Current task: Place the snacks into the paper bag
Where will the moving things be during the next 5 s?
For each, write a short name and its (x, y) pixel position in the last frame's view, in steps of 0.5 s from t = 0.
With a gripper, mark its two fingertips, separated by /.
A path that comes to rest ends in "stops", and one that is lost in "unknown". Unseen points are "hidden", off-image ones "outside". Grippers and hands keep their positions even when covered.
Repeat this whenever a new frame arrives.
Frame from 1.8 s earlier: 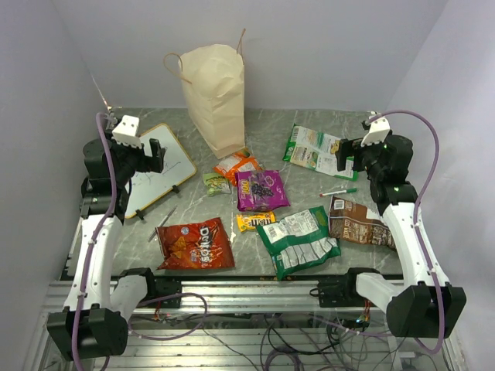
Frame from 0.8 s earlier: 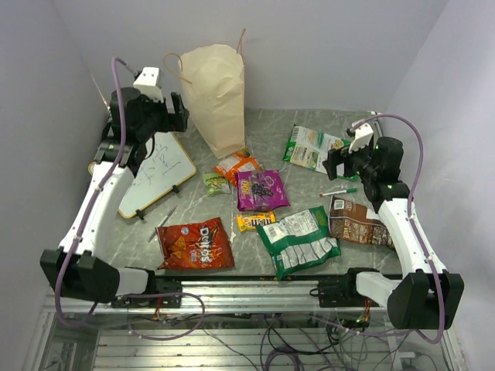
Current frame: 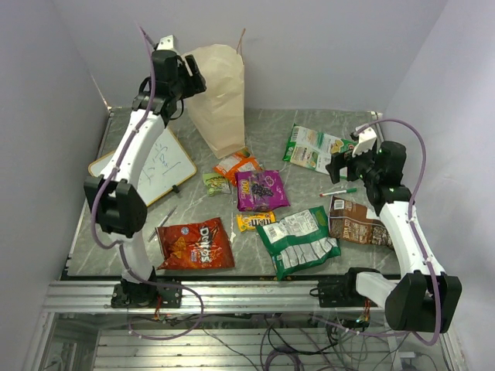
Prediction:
beige paper bag: (216, 100) (221, 100) (229, 100) (239, 106) (249, 108) (253, 110) (252, 110) (252, 110) (257, 111) (276, 115) (295, 119)
green and white Chuba chips bag: (322, 152) (322, 152) (322, 152) (322, 152) (322, 152) (322, 152) (321, 152) (323, 150) (337, 139) (356, 123) (375, 106)
robot's left gripper: (182, 87)/(202, 80) (192, 94)/(200, 92) (200, 85)/(200, 85) (216, 90)/(217, 90) (230, 91)/(231, 91) (236, 93)/(237, 93) (235, 93)/(236, 93) (233, 95)/(236, 96) (233, 91)/(234, 91) (248, 87)/(248, 87) (280, 97)/(281, 97)
robot's right gripper: (326, 166)/(351, 156) (327, 166)/(352, 156) (330, 168)/(354, 159) (339, 165)/(364, 160) (345, 162)/(365, 164) (347, 165)/(360, 169) (348, 161)/(355, 163) (350, 161)/(350, 161) (361, 135)/(361, 135) (376, 116)/(376, 116) (405, 73)/(405, 73)

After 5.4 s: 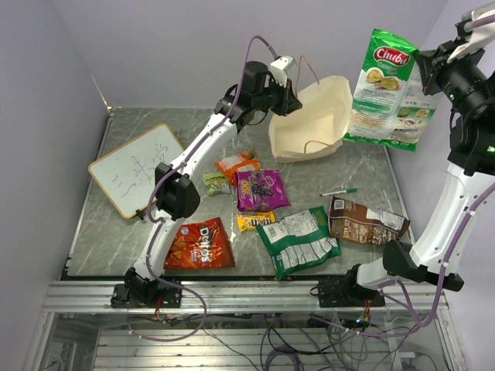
green and white Chuba chips bag: (391, 93) (361, 74) (329, 95) (334, 100) (324, 122) (319, 130) (316, 135) (316, 138) (318, 141) stops
robot's left gripper: (302, 104)/(302, 104) (309, 111)/(309, 111) (309, 113)/(310, 113) (305, 110)/(305, 111) (303, 109)/(303, 110) (299, 109)/(300, 109) stops
robot's right gripper: (417, 52)/(417, 52) (399, 39)/(399, 39) (356, 61)/(356, 61) (354, 69)/(354, 69) (337, 100)/(337, 100) (330, 120)/(330, 120) (325, 131)/(325, 131) (330, 130)/(330, 130) (331, 134)/(335, 127) (341, 118)/(353, 109) (350, 117)/(367, 110)

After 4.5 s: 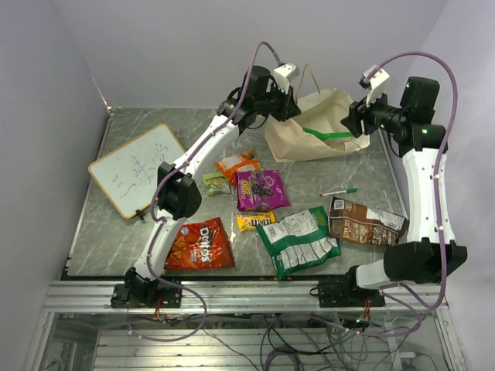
beige paper bag: (316, 128) (316, 128) (317, 128) (322, 134) (328, 142) (330, 142) (330, 140) (330, 140) (332, 143) stops
green and white Chuba chips bag: (320, 142) (320, 142) (321, 148) (323, 160) (331, 165) (335, 166) (333, 167) (332, 167) stops
robot's left gripper: (299, 110)/(300, 110) (299, 110)/(299, 110) (300, 110)/(301, 110) (311, 115)/(311, 115) (312, 117)/(315, 119) (295, 97)/(317, 108) (293, 111)/(318, 119) (296, 136)/(310, 139) (301, 134)/(301, 134) stops
robot's right gripper: (341, 120)/(353, 111) (351, 116)/(368, 110) (358, 118)/(358, 118) (365, 131)/(365, 131) (366, 150)/(366, 150) (367, 146)/(367, 146) (364, 142)/(364, 142) (362, 142)/(362, 142) (362, 147)/(363, 147) (365, 136)/(388, 130) (360, 128)/(380, 111)

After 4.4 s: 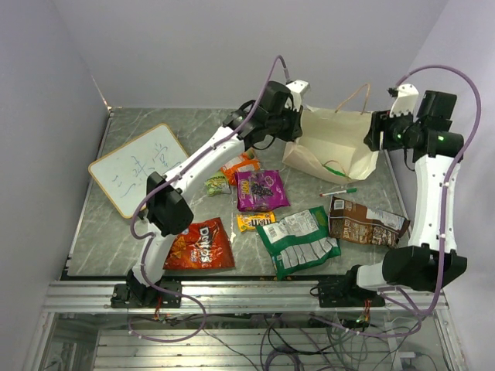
beige paper bag: (331, 145) (332, 145) (333, 144) (335, 143) (335, 139) stops
green and white Chuba chips bag: (330, 169) (330, 168) (329, 167) (329, 166) (324, 161) (316, 148) (316, 148) hidden hidden hidden hidden
dark green snack bag: (299, 242) (299, 242) (299, 242) (299, 242) (299, 242) (299, 242) (299, 242) (300, 241) (301, 239) (301, 238) (305, 219)
robot's left gripper: (300, 131)/(300, 132) (298, 132)/(298, 132) (299, 133)/(299, 133) (298, 132)/(299, 133) (288, 126)/(304, 133) (260, 148)/(271, 168) (262, 208)/(259, 230) (267, 222)/(264, 238) (266, 231)/(265, 235) (272, 223)/(272, 223) (279, 206)/(279, 206)
robot's right gripper: (365, 140)/(383, 136) (362, 128)/(384, 112) (355, 123)/(365, 110) (355, 121)/(358, 118) (357, 118)/(357, 118) (360, 117)/(360, 117) (361, 118)/(361, 118) (361, 119)/(361, 119) (360, 120)/(360, 120) (357, 126)/(357, 126) (358, 122)/(358, 122)

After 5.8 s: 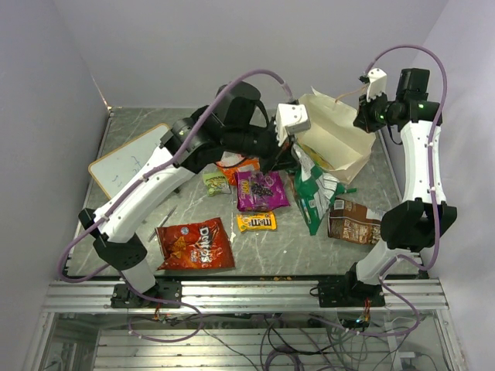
dark green snack bag: (315, 189) (307, 163) (302, 171) (316, 153) (313, 139) (318, 148) (323, 153) (326, 153) stops
robot's left gripper: (299, 163)/(299, 164) (306, 131)/(306, 132) (299, 139)/(300, 140) (305, 114)/(306, 115) (305, 101)/(305, 101) (315, 116)/(315, 116) (310, 128)/(311, 128) (297, 130)/(309, 133) (283, 116)/(297, 131) (265, 168)/(272, 189) (304, 207)/(302, 232)
robot's right gripper: (354, 123)/(354, 123) (354, 124)/(354, 124) (354, 123)/(354, 123) (351, 123)/(351, 123) (349, 122)/(349, 122) (343, 123)/(343, 123) (344, 122)/(344, 122) (345, 122)/(345, 122) stops

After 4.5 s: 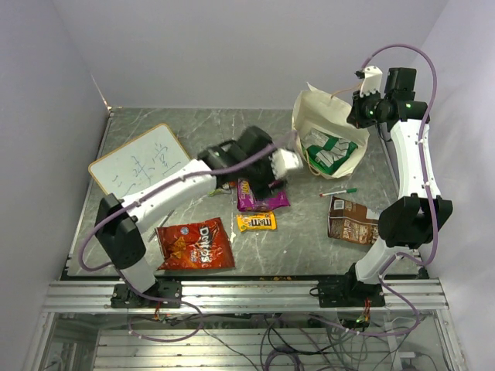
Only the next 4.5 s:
brown chips bag: (367, 223) (367, 223) (367, 223) (367, 223) (367, 222) (363, 224) (344, 226) (315, 228) (312, 218) (319, 182)
robot's left gripper: (268, 175)/(274, 196) (305, 209)/(303, 234) (330, 217)/(322, 241) (336, 221)/(326, 241) (335, 222)/(330, 231) (324, 224)/(324, 224) (314, 204)/(313, 205) (303, 188)/(303, 189) (305, 157)/(305, 158) (310, 108)/(310, 109)

